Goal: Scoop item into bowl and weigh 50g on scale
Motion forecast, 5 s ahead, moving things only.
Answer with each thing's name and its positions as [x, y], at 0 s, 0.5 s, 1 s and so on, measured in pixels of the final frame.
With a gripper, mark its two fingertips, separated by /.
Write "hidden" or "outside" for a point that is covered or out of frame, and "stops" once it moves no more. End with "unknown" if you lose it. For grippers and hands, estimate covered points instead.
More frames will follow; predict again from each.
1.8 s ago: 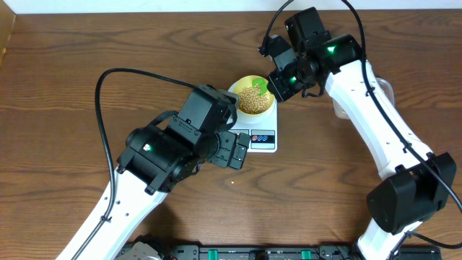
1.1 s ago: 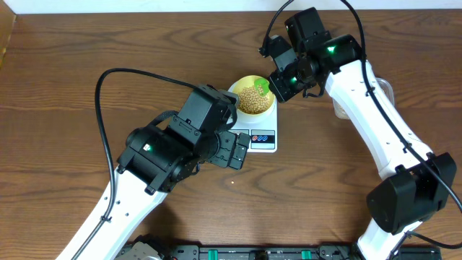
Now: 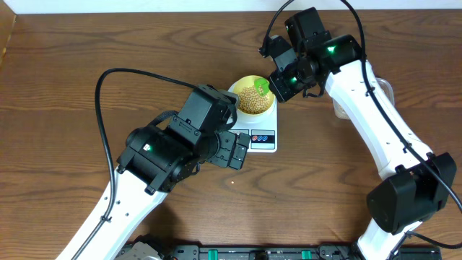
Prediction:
green plastic scoop: [269, 85] [270, 82] [284, 70] [315, 65] [362, 70] [378, 86] [362, 92] [366, 99] stops
right gripper: [272, 88]/[271, 84] [274, 85]/[272, 81] [290, 72]/[289, 68] [323, 68]/[323, 64] [370, 75]/[372, 71] [386, 90]/[387, 86] [365, 94]/[366, 90] [367, 99]/[367, 94] [368, 100]/[369, 95] [362, 99]/[372, 97] [358, 96]/[378, 92]

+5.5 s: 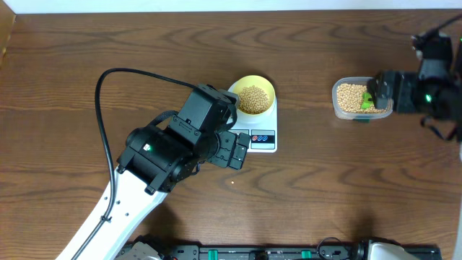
left gripper: [196, 129]/[238, 147] [196, 129]/[238, 147] [196, 129]/[238, 147] [196, 129]/[238, 147] [196, 129]/[238, 147] [196, 129]/[238, 147] [196, 129]/[238, 147] [196, 129]/[238, 147] [189, 127]/[233, 144] [126, 130]/[181, 132] [79, 149]/[133, 140]
right gripper: [377, 107]/[370, 83] [391, 172]/[394, 136] [378, 162]/[398, 149] [364, 152]/[403, 162] [351, 154]/[393, 161] stops

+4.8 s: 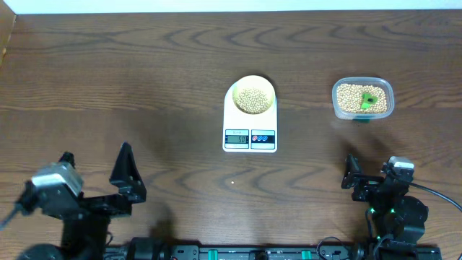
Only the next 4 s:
left gripper: [69, 152]/[126, 142] [100, 143]/[147, 136] [112, 143]/[156, 138] [123, 143]/[166, 141] [134, 144]/[175, 143] stops

